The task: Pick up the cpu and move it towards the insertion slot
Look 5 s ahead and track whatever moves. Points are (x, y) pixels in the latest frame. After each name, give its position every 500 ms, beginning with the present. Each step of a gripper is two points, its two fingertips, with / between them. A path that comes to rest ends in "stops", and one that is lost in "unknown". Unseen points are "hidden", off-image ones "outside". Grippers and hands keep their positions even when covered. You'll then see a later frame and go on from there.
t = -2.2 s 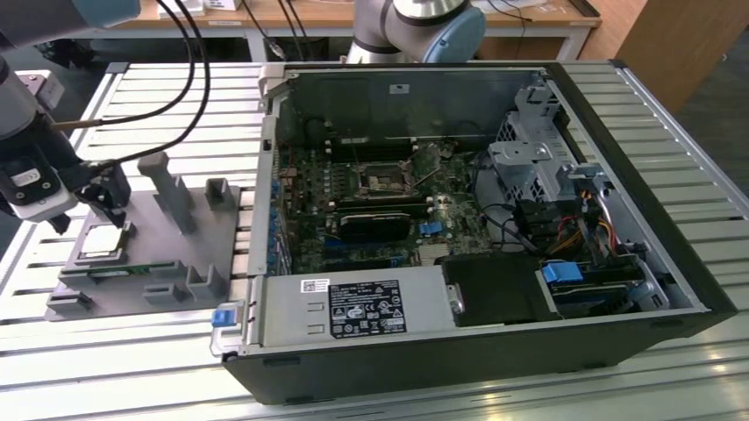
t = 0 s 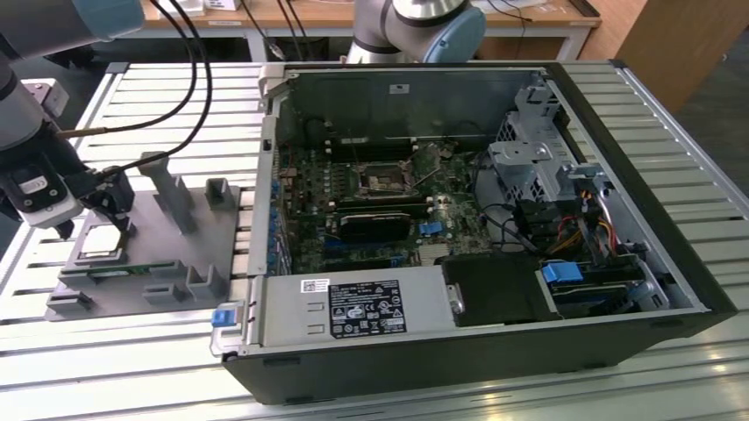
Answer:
gripper: (121, 227)/(70, 231) (123, 228)/(72, 233) (123, 229)/(73, 234) (124, 230)/(74, 235) (126, 231)/(77, 236) (123, 233)/(74, 237) (124, 234)/(76, 239) (125, 236)/(77, 240) (124, 237)/(81, 241) stops

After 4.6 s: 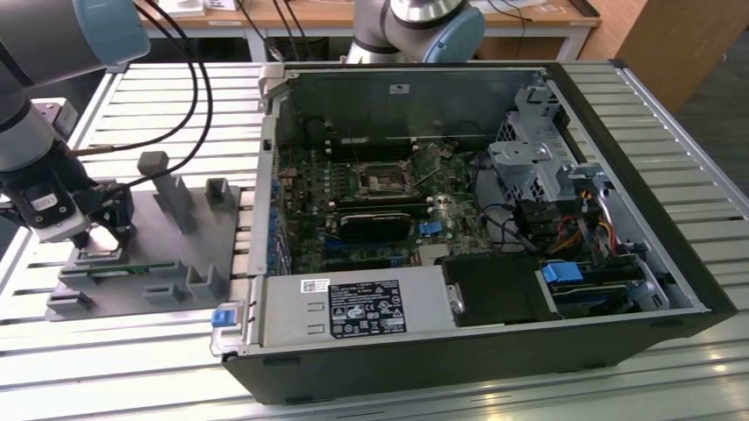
silver square CPU: (103, 240) (103, 240) (103, 239) (100, 236) (97, 231) (95, 230) (94, 228) (92, 225) (91, 224) stops
gripper: (122, 238)/(84, 242) (121, 239)/(85, 242) (120, 238)/(86, 241) (119, 237)/(84, 240) (114, 232)/(79, 235) (113, 231)/(78, 233) (112, 229)/(77, 232) (111, 228)/(75, 231) stops

